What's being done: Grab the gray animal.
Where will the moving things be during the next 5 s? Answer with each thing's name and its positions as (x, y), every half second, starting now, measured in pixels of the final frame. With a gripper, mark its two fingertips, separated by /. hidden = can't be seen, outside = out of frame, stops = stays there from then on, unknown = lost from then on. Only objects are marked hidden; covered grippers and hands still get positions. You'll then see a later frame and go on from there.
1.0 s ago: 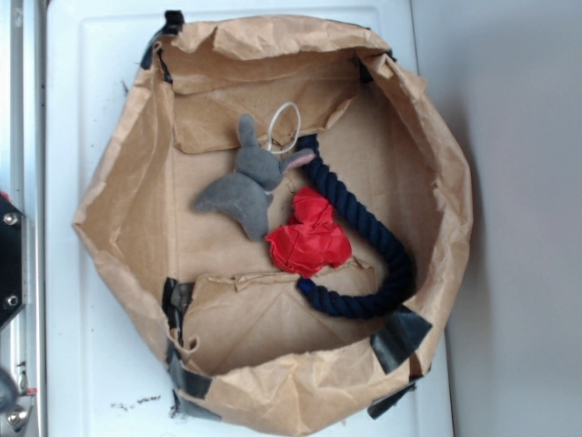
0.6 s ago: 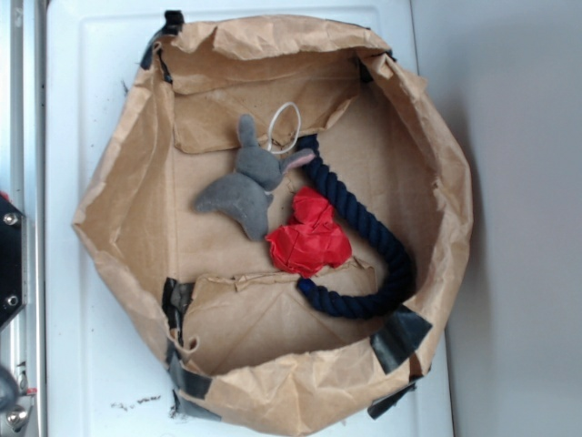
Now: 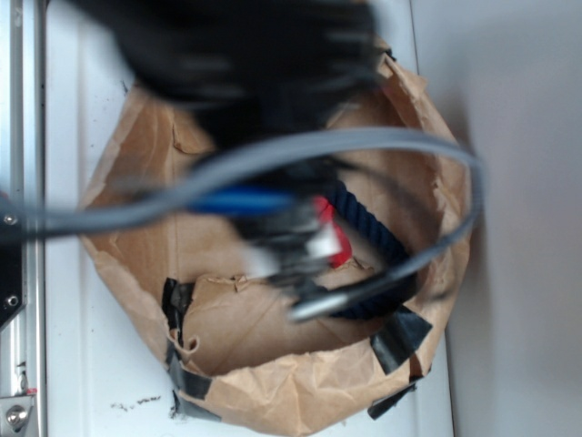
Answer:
gray plush bunny: hidden (246, 186) (246, 186) (246, 186) (246, 186) (246, 172) (252, 172) (244, 181) (233, 195) (232, 199) (229, 201)
crumpled red paper: (309, 236) (309, 236) (309, 236) (309, 236) (309, 236) (316, 231) (328, 227) (326, 231) stops
black robot gripper: (284, 248)/(259, 155) (296, 241)/(274, 153) (282, 237)/(271, 150) (281, 229)/(257, 149) (279, 220)/(243, 147) (294, 199)/(256, 132) (310, 189)/(275, 127) (281, 207)/(247, 140) (236, 231)/(205, 157) (254, 223)/(229, 166) (251, 222)/(234, 180)

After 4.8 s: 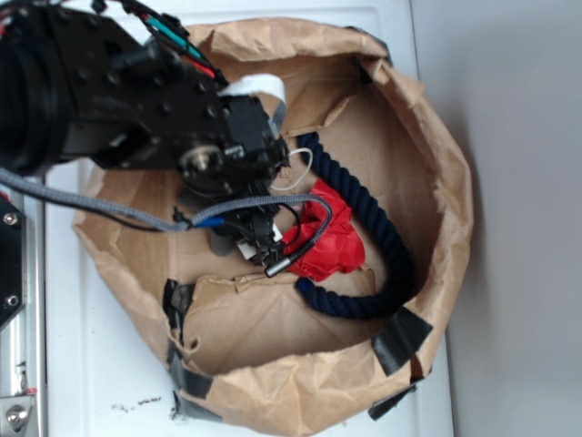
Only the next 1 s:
black robot gripper: (255, 223)/(236, 178) (246, 220)/(230, 181) (238, 218)/(224, 185)

